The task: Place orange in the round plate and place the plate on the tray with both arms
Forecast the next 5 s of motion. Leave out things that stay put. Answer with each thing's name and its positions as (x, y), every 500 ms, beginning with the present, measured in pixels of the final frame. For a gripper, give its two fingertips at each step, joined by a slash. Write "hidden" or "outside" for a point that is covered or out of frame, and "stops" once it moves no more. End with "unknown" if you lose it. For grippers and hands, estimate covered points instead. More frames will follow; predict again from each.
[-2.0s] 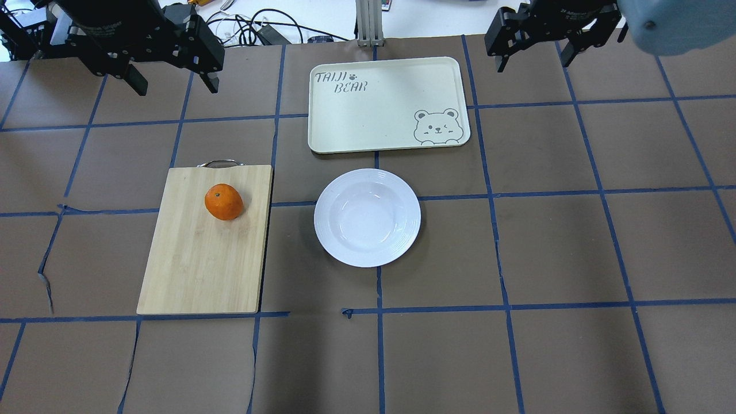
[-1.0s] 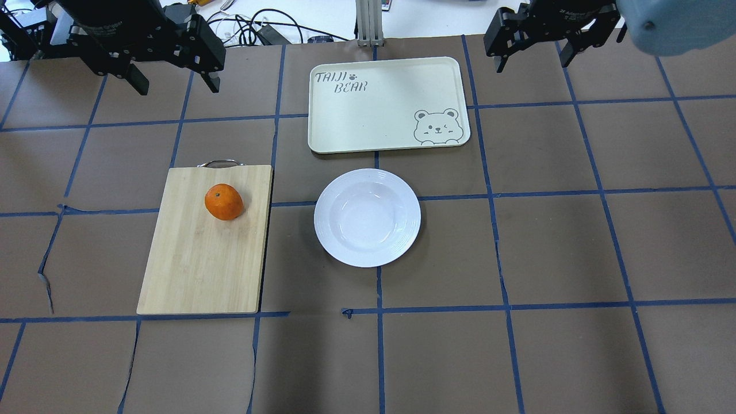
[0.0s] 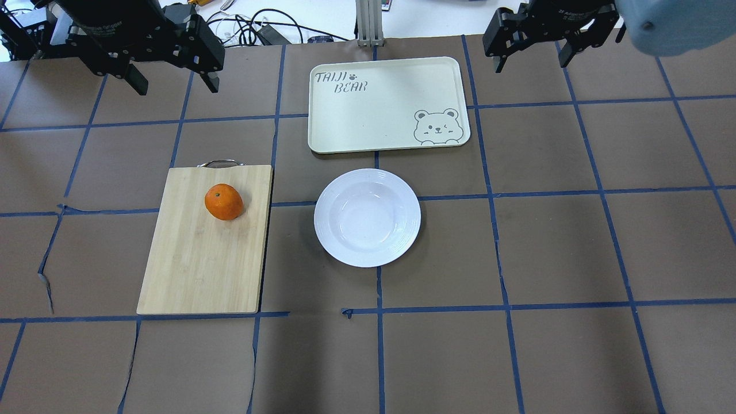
orange: (224, 202) (224, 202) (224, 202) (224, 202) (224, 202) (224, 202) (225, 202) (226, 202) (227, 201) (246, 189) (291, 194)
robot's left gripper: (146, 92)/(212, 89) (147, 93)/(212, 90) (148, 94)/(213, 91) (171, 115)/(229, 112) (202, 151)/(248, 148) (198, 172)/(241, 169) (203, 187)/(244, 185) (207, 194)/(247, 192) (213, 198)/(243, 196) (226, 183)/(257, 181) (292, 186)/(324, 180)

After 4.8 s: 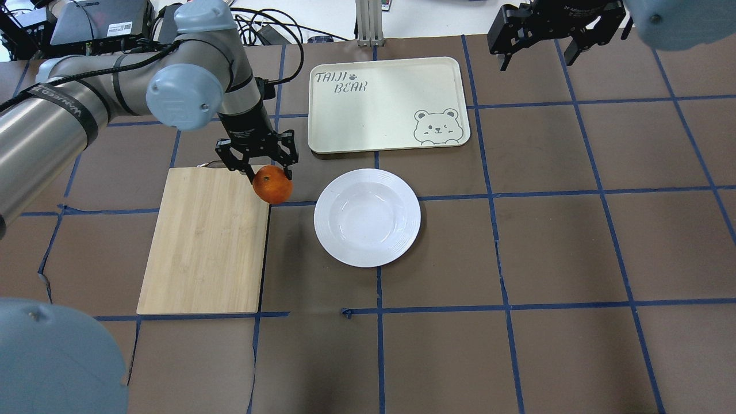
orange: (273, 184) (310, 205) (347, 226) (365, 227) (362, 224) (361, 222) (361, 222) (361, 222) (361, 222) (361, 221) (358, 201)
white round plate: (367, 217) (367, 217) (367, 217) (367, 217) (367, 217) (367, 217) (367, 217) (367, 217) (367, 217) (367, 216) (368, 199)
robot's left gripper: (256, 181)/(288, 177) (324, 191)/(355, 183) (340, 204)/(373, 195) (323, 185)/(365, 173) (232, 133)/(284, 125) (191, 99)/(251, 94) (180, 102)/(243, 97) (178, 125)/(240, 120) (169, 121)/(231, 114) stops
robot's right gripper: (504, 65)/(564, 61) (509, 72)/(572, 68) (510, 81)/(571, 77) (496, 95)/(551, 94) (448, 136)/(493, 143) (412, 173)/(448, 182) (397, 193)/(430, 204) (389, 206)/(422, 216) (387, 210)/(419, 225) (386, 218)/(412, 231) (390, 222)/(399, 227)

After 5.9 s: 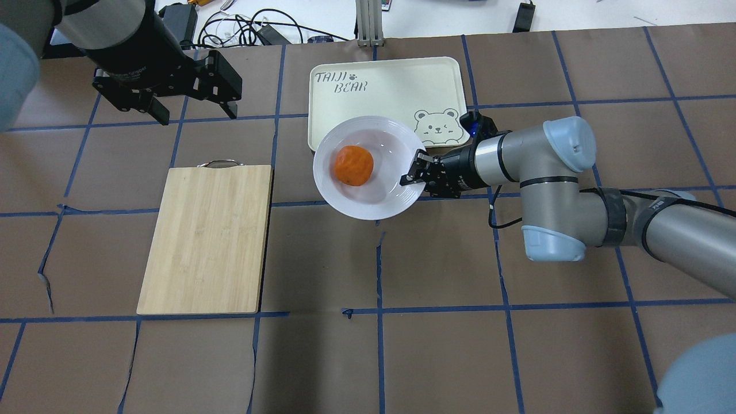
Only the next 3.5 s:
orange: (353, 166) (383, 119) (388, 74) stops
white round plate: (370, 168) (386, 117) (401, 77) (401, 74) (400, 79) stops
robot's right gripper: (403, 181)/(405, 183) (416, 132)/(418, 135) (427, 90)/(430, 93) (426, 88)/(428, 91) (419, 94)/(425, 101) (419, 94)/(444, 122) (471, 104)/(510, 118) (493, 99)/(544, 106)

